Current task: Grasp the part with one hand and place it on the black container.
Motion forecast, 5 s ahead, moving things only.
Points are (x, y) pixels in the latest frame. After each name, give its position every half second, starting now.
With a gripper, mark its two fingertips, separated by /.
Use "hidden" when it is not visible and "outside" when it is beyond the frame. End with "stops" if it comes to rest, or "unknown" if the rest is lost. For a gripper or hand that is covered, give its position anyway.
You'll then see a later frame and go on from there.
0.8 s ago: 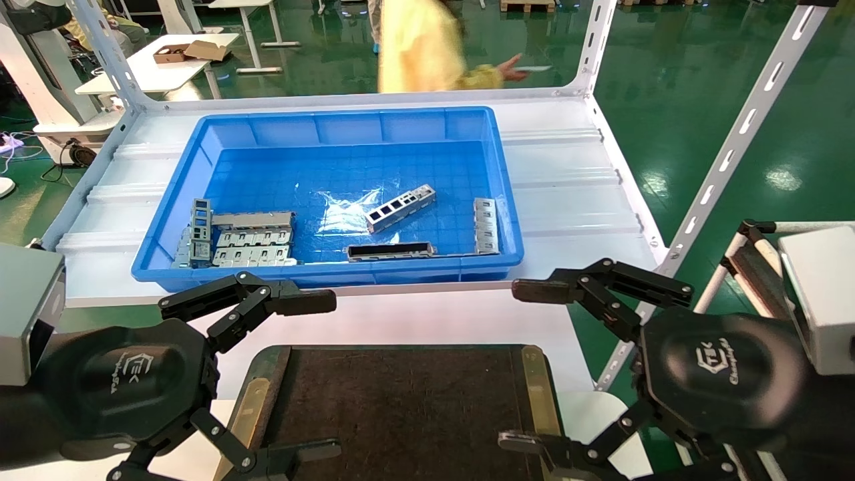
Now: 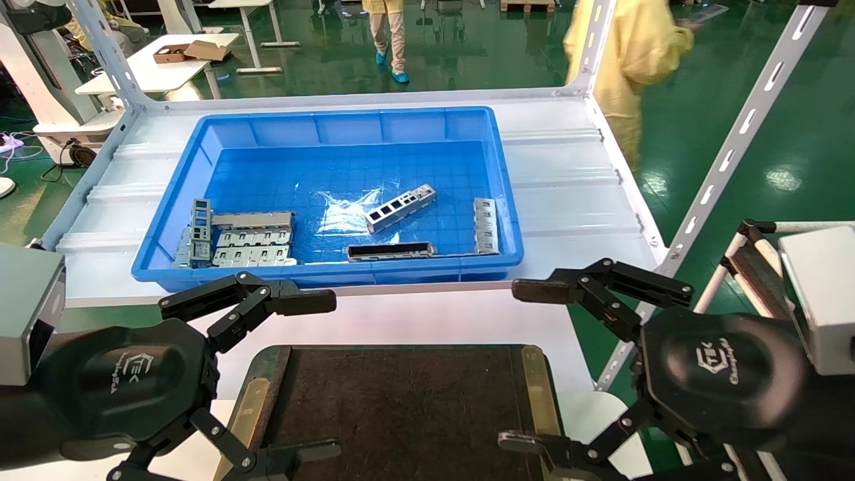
robot's left gripper: (318, 438)/(317, 317) (319, 431)/(317, 313) (345, 368)/(333, 274) (377, 286)/(355, 220) (405, 216)/(374, 170) (411, 205)/(379, 168) (405, 221)/(373, 189) (403, 225)/(371, 196) (400, 221)/(374, 200) (393, 215)/(381, 205) (387, 207)/(380, 202)
robot's right gripper: (513, 442)/(513, 289) (513, 442)/(513, 289) (513, 441)/(513, 288) (513, 441)/(513, 288) (513, 441)/(513, 288) (513, 441)/(513, 288) (513, 441)/(513, 288) (511, 439)/(511, 290) (499, 419)/(501, 302) (486, 383)/(488, 328) (483, 361)/(484, 347)

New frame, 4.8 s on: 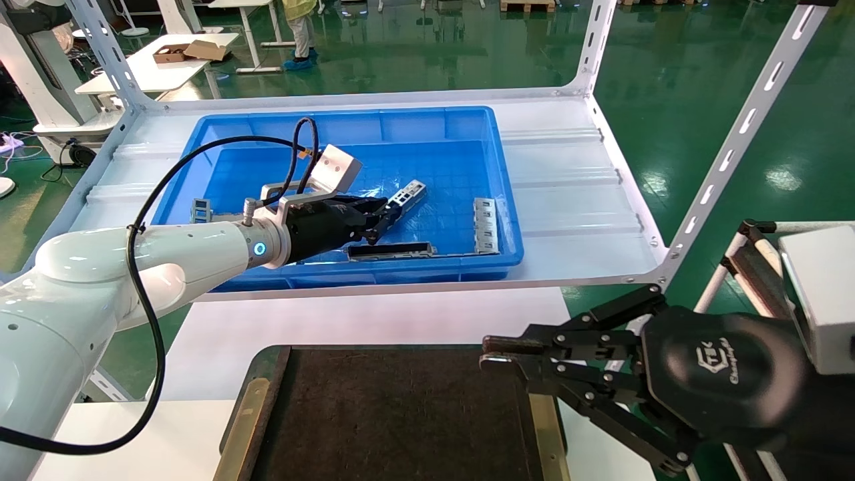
perforated silver metal bracket: (395, 211) (395, 201) (395, 191) (401, 251) (410, 358) (390, 384) (392, 382) (398, 388) (398, 393) stops
robot's left gripper: (389, 213)/(381, 208) (384, 188)/(376, 183) (382, 183)/(374, 179) (390, 234)/(385, 227) (385, 354)/(380, 346) (377, 385)/(370, 380) (387, 388)/(379, 386) (394, 394)/(386, 393) (394, 401)/(386, 401) (400, 396)/(391, 396) (393, 382)/(373, 379)

